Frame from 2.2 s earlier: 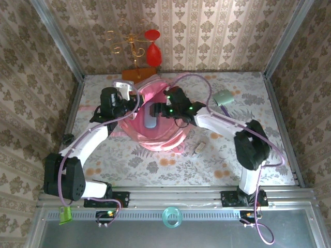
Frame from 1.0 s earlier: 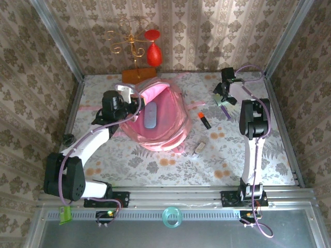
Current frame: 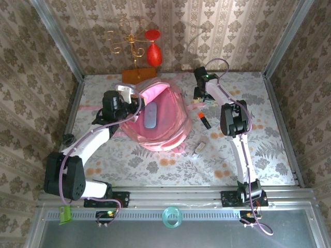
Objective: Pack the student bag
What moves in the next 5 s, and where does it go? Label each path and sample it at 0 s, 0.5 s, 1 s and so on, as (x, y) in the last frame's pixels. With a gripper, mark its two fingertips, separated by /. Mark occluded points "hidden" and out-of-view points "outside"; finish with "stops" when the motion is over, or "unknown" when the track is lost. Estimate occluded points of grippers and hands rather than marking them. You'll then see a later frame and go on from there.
pink backpack: (155, 114) (155, 114) (155, 114) (155, 114) (155, 114) (155, 114) (155, 114) (156, 114) (155, 114) (148, 113) (144, 113)
mint green wallet: (208, 97) (209, 98) (205, 105) (200, 111) (196, 114) (192, 112) (166, 112) (160, 104) (161, 105) (155, 104) (150, 104)
blue glasses case: (151, 115) (151, 115) (151, 115) (151, 115) (151, 115) (151, 115) (150, 114) (148, 113) (149, 114) (145, 115) (143, 116)
robot's left gripper: (143, 98)/(145, 99) (143, 98)/(144, 99) (143, 98)/(144, 99) (143, 98)/(144, 99) (143, 98)/(144, 99) (143, 98)/(144, 99) (143, 98)/(144, 99) (144, 98)/(146, 99) (141, 98)/(143, 98) (137, 104)/(138, 104) (140, 106)/(142, 106)
robot's right gripper: (201, 98)/(215, 98) (203, 97)/(213, 99) (189, 106)/(198, 106) (197, 107)/(212, 108) (194, 112)/(203, 116) (198, 107)/(200, 108) (165, 112)/(166, 112) (159, 99)/(164, 102) (169, 111)/(179, 113) (172, 113)/(177, 114) (183, 115)/(195, 116)

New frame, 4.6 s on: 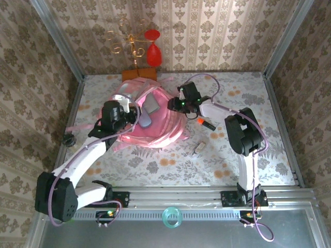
pink backpack: (144, 113) (144, 113) (143, 113) (144, 113) (152, 113) (157, 111) (155, 108) (153, 105) (154, 104) stops
small white stapler: (199, 149) (199, 149) (199, 149) (199, 149) (206, 147) (211, 146) (211, 146) (211, 146) (211, 146) (211, 146) hidden
gold rack with wooden base: (134, 54) (134, 54) (134, 54) (134, 54) (134, 54) (132, 55) (127, 56) (122, 57) stops
red wine glass: (154, 49) (154, 49) (154, 49) (154, 49) (154, 49) (151, 49) (146, 48) (140, 47) stops
robot's left gripper: (138, 106)/(140, 107) (140, 106)/(142, 106) (140, 105)/(142, 105) (144, 107)/(146, 107) (162, 107)/(163, 108) (159, 108)/(173, 113) (132, 106)/(142, 104) (139, 124)/(149, 123) (118, 119)/(130, 116) (111, 119)/(122, 114) (112, 119)/(123, 114)
robot's right gripper: (170, 106)/(175, 108) (187, 127)/(203, 128) (190, 148)/(207, 152) (192, 148)/(206, 150) (206, 140)/(216, 142) (192, 129)/(205, 129) (175, 121)/(184, 121) (176, 108)/(186, 108) (149, 125)/(159, 123) (138, 133)/(144, 133) (140, 130)/(147, 130)

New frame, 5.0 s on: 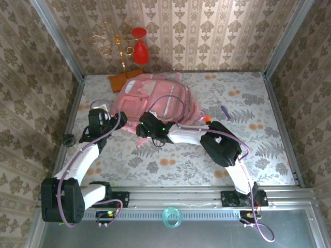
pink backpack: (156, 103) (156, 103) (156, 103) (156, 103) (158, 103) (161, 103) stops
robot's left gripper: (112, 119)/(123, 114) (113, 119)/(124, 114) (113, 119)/(124, 114) (113, 119)/(124, 114) (113, 118)/(124, 114) (115, 117)/(127, 114) (137, 108)/(146, 117) (147, 111)/(149, 122) (149, 116)/(149, 117) (147, 116)/(147, 117) (145, 118)/(146, 119)
robot's right gripper: (140, 130)/(147, 130) (143, 129)/(147, 129) (141, 129)/(145, 129) (141, 127)/(145, 126) (141, 125)/(144, 125) (151, 128)/(151, 128) (157, 124)/(158, 124) (158, 124)/(158, 124) (164, 123)/(164, 123) (171, 123)/(171, 123) (179, 122)/(180, 122)

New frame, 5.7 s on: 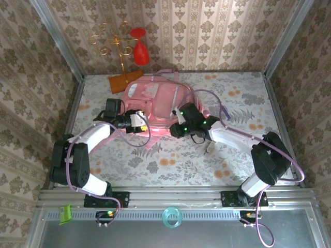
pink backpack: (160, 105) (160, 105) (160, 105) (160, 105) (160, 105) (161, 105) (161, 106) (161, 106) (159, 106) (155, 106) (153, 107)
robot's left gripper: (145, 115)/(146, 126) (144, 116)/(146, 126) (144, 115)/(146, 125) (143, 115)/(145, 125) (143, 115)/(145, 124) (143, 115)/(145, 124) (157, 120)/(156, 131) (167, 123)/(165, 132) (165, 124)/(165, 124) (156, 122)/(156, 123) (144, 116)/(146, 127)
robot's right gripper: (172, 131)/(175, 130) (164, 134)/(171, 133) (167, 132)/(173, 130) (169, 132)/(173, 130) (170, 131)/(173, 130) (172, 130)/(172, 130) (173, 130)/(173, 130) (171, 131)/(172, 131) (175, 130)/(175, 130) (179, 127)/(179, 127) (175, 126)/(176, 126)

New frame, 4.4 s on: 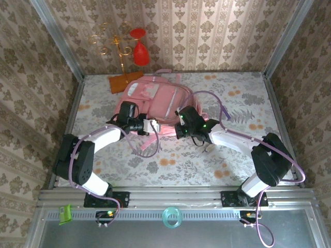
pink backpack: (156, 106) (153, 106) (151, 107) (149, 108) (148, 109) (147, 111) (144, 112) (143, 115) stops
robot's left gripper: (158, 123)/(158, 123) (146, 118)/(147, 126) (152, 117)/(155, 130) (163, 118)/(164, 129) (161, 125)/(161, 126) (152, 125)/(152, 126) (143, 118)/(147, 131) (160, 120)/(163, 130) (160, 125)/(161, 128) (156, 126)/(156, 127) (155, 126)/(155, 128)
robot's right gripper: (179, 128)/(179, 128) (177, 126)/(177, 126) (172, 127)/(172, 127) (168, 129)/(168, 129) (169, 131)/(170, 131) (176, 123)/(177, 123) (174, 122)/(175, 122) (168, 127)/(168, 127) (167, 128)/(167, 128) (168, 126)/(169, 126) (165, 129)/(165, 129)

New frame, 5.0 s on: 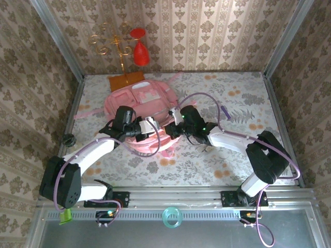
robot's left gripper: (155, 126)/(155, 128) (155, 126)/(155, 127) (155, 126)/(155, 127) (154, 125)/(155, 127) (154, 126)/(154, 127) (154, 125)/(154, 127) (153, 125)/(154, 126) (145, 123)/(147, 125) (156, 119)/(160, 132) (157, 122)/(158, 127) (155, 125)/(155, 126)
robot's right gripper: (165, 129)/(165, 129) (164, 135)/(165, 134) (169, 136)/(173, 134) (163, 133)/(168, 130) (162, 131)/(166, 128) (162, 129)/(164, 128) (166, 129)/(166, 129) (174, 123)/(174, 123) (165, 131)/(166, 131) (166, 131)/(166, 131) (169, 129)/(169, 129)

